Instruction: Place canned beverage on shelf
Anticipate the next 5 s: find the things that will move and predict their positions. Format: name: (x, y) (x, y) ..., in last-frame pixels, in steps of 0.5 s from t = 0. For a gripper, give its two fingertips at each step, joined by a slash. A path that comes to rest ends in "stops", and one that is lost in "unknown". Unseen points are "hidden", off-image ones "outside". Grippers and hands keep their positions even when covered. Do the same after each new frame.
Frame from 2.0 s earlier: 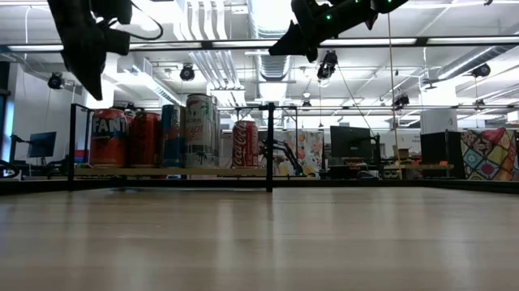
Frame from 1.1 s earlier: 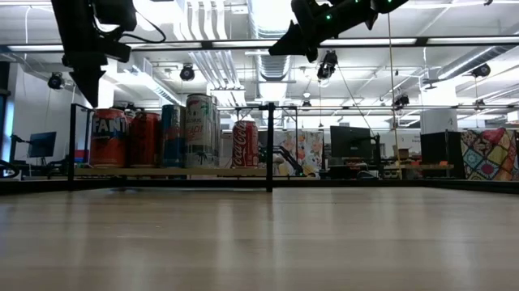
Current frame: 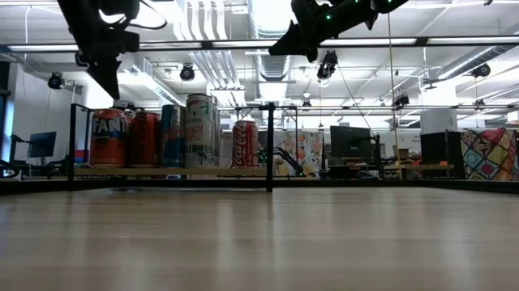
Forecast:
robot's left gripper: (114, 102)/(114, 102) (115, 108)/(115, 108) (100, 112)/(100, 112) (96, 112)/(96, 112) (103, 110)/(103, 110) (112, 107)/(112, 107) (116, 113)/(116, 113) (115, 113)/(115, 113) (110, 105)/(110, 105) (112, 107)/(112, 107) (109, 115)/(109, 115)

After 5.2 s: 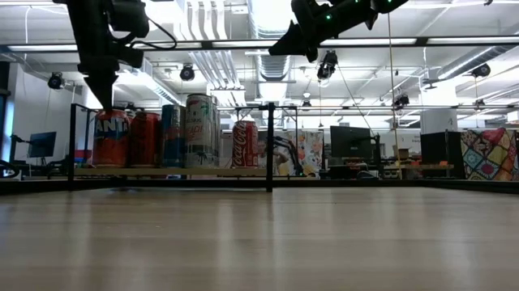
robot's left gripper: (107, 115)/(107, 115) (100, 115)/(100, 115) (114, 102)/(114, 102) (154, 41)/(154, 41) (162, 50)/(162, 50) (162, 44)/(162, 44) (165, 48)/(165, 48) (181, 85)/(181, 85) (186, 102)/(186, 102) stops
robot's right gripper: (268, 53)/(268, 53) (268, 53)/(268, 53) (268, 52)/(268, 52) (247, 57)/(247, 57) (238, 85)/(238, 85) (238, 104)/(238, 104) stops

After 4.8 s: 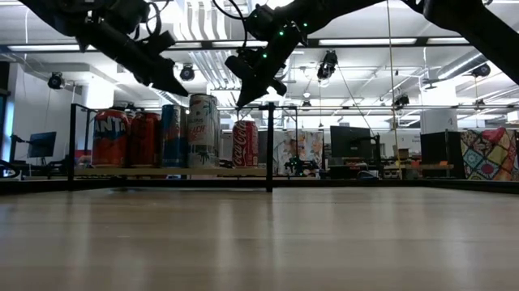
robot's left gripper: (187, 97)/(187, 97) (187, 110)/(187, 110) (190, 108)/(190, 108) (193, 107)/(193, 107) (193, 107)/(193, 107) (188, 86)/(188, 86) (177, 41)/(177, 41) (166, 32)/(166, 32) stops
robot's right gripper: (239, 106)/(239, 106) (239, 105)/(239, 105) (239, 105)/(239, 105) (239, 105)/(239, 105) (239, 105)/(239, 105) (239, 107)/(239, 107) (240, 115)/(240, 115) (241, 118)/(241, 118) (238, 122)/(238, 122) (239, 122)/(239, 122) (243, 115)/(243, 115)

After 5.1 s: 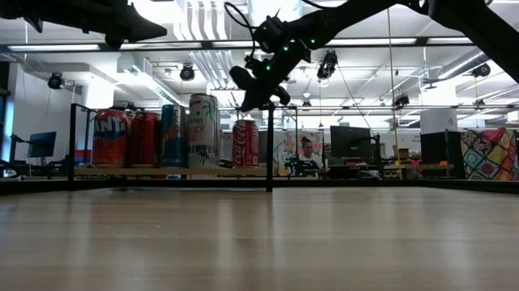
robot's right gripper: (243, 112)/(243, 112) (241, 108)/(241, 108) (240, 120)/(240, 120) (238, 122)/(238, 122) (235, 122)/(235, 122) (238, 112)/(238, 112) (239, 117)/(239, 117) (236, 116)/(236, 116) (235, 114)/(235, 114) (237, 113)/(237, 113) (237, 118)/(237, 118)

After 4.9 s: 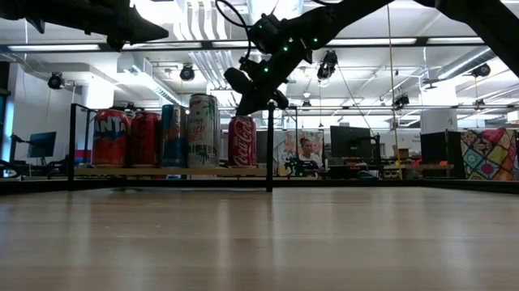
robot's right gripper: (237, 118)/(237, 118) (233, 117)/(233, 117) (235, 109)/(235, 109) (244, 116)/(244, 116) (243, 112)/(243, 112) (239, 108)/(239, 108) (239, 112)/(239, 112) (239, 112)/(239, 112) (237, 112)/(237, 112) (235, 102)/(235, 102) (236, 116)/(236, 116)

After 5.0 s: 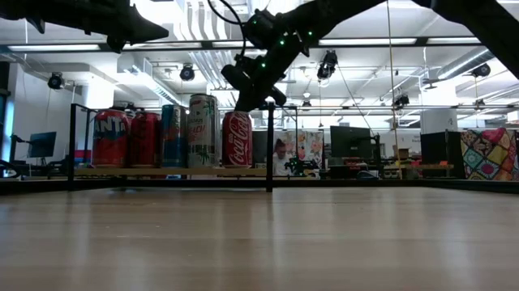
robot's left gripper: (168, 37)/(168, 37) (168, 37)/(168, 37) (168, 37)/(168, 37) (168, 38)/(168, 38) (171, 40)/(171, 40) (172, 39)/(172, 39) (172, 39)/(172, 39) (185, 62)/(185, 62) (190, 62)/(190, 62) (190, 56)/(190, 56) (190, 55)/(190, 55)
robot's right gripper: (236, 116)/(236, 116) (234, 114)/(234, 114) (240, 107)/(240, 107) (251, 100)/(251, 100) (252, 102)/(252, 102) (250, 107)/(250, 107) (245, 107)/(245, 107) (245, 107)/(245, 107) (249, 109)/(249, 109) (245, 108)/(245, 108) (238, 105)/(238, 105)

